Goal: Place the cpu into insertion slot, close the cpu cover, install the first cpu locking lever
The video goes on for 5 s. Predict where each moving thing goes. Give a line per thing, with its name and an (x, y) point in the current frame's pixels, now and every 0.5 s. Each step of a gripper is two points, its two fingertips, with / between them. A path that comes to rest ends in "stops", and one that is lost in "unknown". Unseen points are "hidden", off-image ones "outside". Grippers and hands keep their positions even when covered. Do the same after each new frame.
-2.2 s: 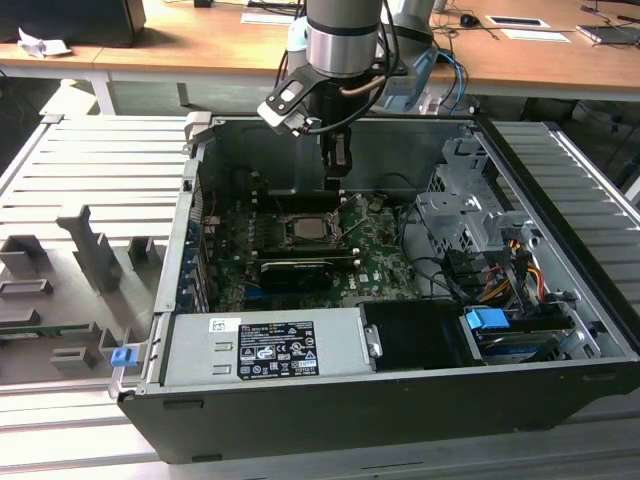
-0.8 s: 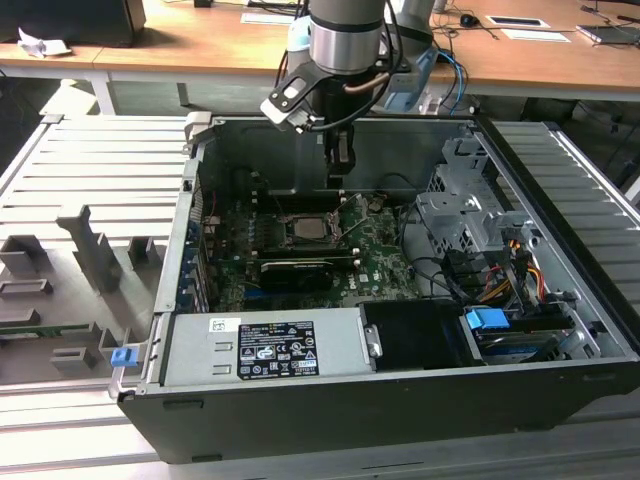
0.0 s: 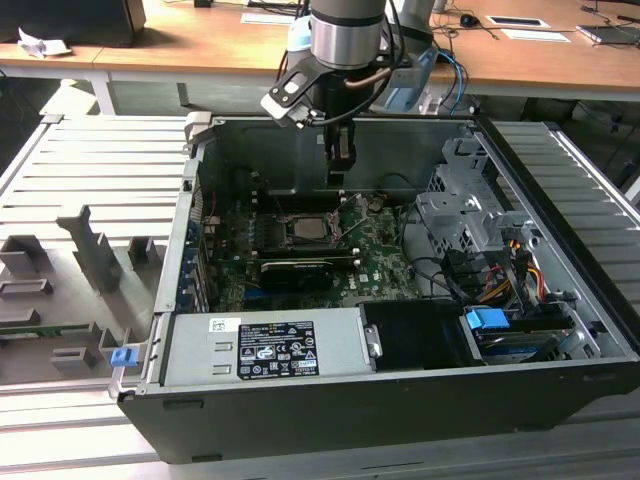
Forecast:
gripper: (334, 187)/(334, 186) (337, 183)/(337, 183) (348, 183)/(347, 182) (354, 183)/(354, 182) (357, 183)/(357, 182) (364, 185)/(364, 184) (366, 193)/(366, 192) (372, 199)/(371, 199) (377, 204)/(377, 204) (374, 211)/(374, 211) (358, 212)/(358, 211)

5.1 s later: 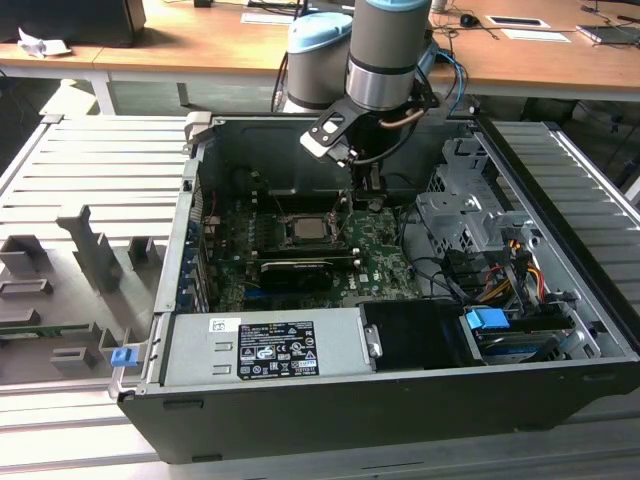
metal CPU socket cover: (342, 215) (340, 215) (337, 214) (334, 214) (330, 214) (325, 214) (314, 225) (310, 229) stops
gripper: (357, 212)/(357, 211) (354, 212)/(354, 211) (352, 212)/(352, 211) (350, 212)/(350, 211) (347, 212)/(347, 212) (344, 212)/(344, 212) (341, 212)/(341, 212) (339, 212)/(339, 212) stops

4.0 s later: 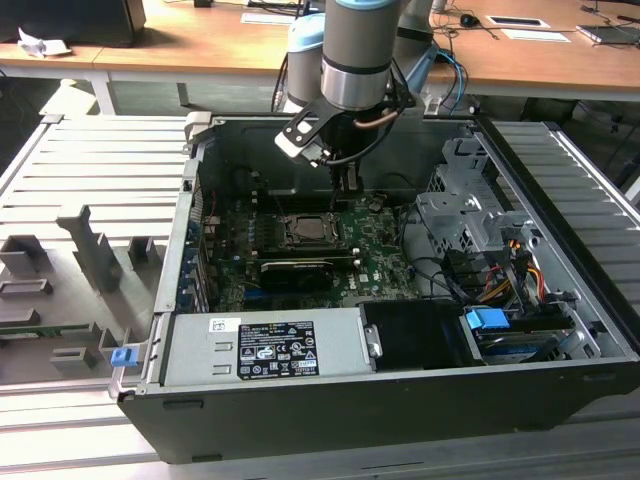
thin metal CPU locking lever: (332, 202) (330, 202) (329, 203) (327, 203) (325, 204) (322, 206) (320, 207) (317, 210) (314, 212) stops
gripper: (339, 212)/(338, 212) (338, 213)/(338, 213) (335, 213)/(335, 213) (333, 213)/(333, 213) (331, 214)/(331, 213) (328, 214)/(328, 214) (323, 217)/(323, 217) (317, 220)/(317, 220) (313, 220)/(313, 220) stops

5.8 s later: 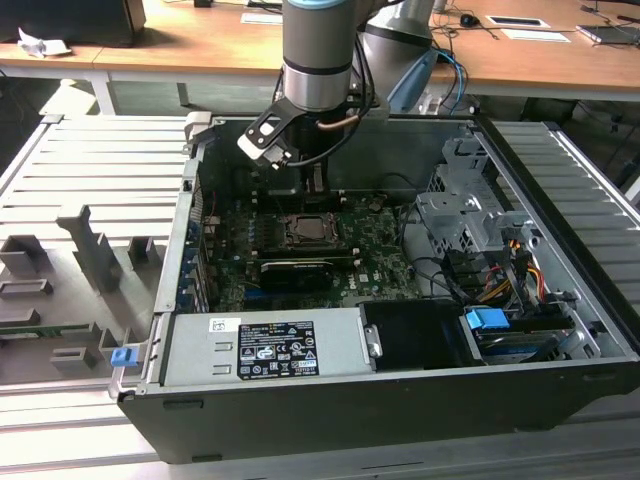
gripper: (310, 214)/(310, 214) (310, 213)/(310, 213) (310, 212)/(310, 212) (310, 211)/(310, 210) (310, 210)/(310, 209) (310, 208)/(310, 208) (311, 205)/(311, 205) (311, 201)/(311, 201) stops

